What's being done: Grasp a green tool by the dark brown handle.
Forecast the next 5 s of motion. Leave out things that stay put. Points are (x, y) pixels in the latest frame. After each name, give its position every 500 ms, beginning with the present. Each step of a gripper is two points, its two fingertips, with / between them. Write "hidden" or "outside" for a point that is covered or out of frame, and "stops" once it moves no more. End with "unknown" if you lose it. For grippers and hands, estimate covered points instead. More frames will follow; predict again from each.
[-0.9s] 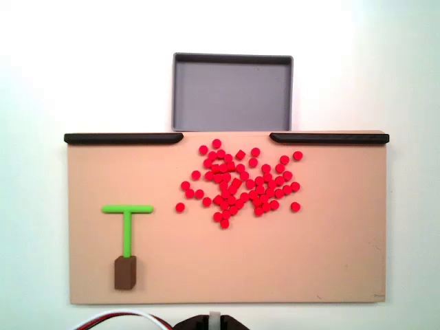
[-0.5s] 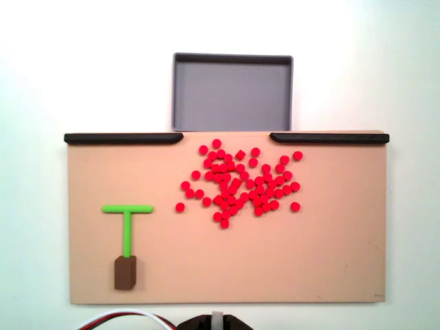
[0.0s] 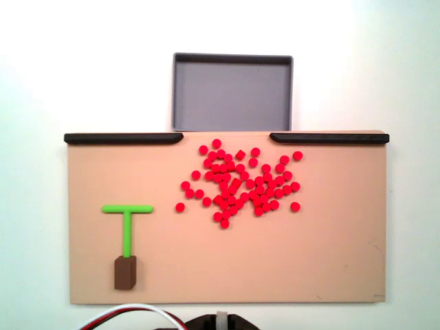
robot gripper: (219, 313)/(225, 313) (225, 312)/(230, 312) (195, 306)/(201, 306) (165, 301)/(172, 301) (135, 294)/(141, 294) (124, 291)/(130, 290) (110, 291)/(126, 291) (106, 290)/(133, 289) (107, 281)/(135, 280) (107, 275)/(135, 275) (108, 274)/(136, 273)

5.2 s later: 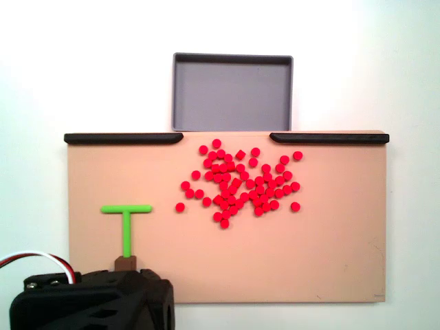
green T-shaped tool with brown handle: (126, 247) (126, 247) (125, 248) (122, 248) (122, 247) (137, 245) (173, 247) (208, 249) (222, 251) (236, 253) (247, 254)
robot gripper: (109, 274)/(137, 272) (110, 274)/(137, 272) (114, 274)/(135, 272) (111, 274)/(131, 273) (111, 273)/(131, 272) (125, 273)/(147, 272) (161, 274)/(185, 274) (197, 276)/(222, 276) (212, 278)/(237, 277) (227, 280)/(252, 279) (236, 280)/(262, 280)

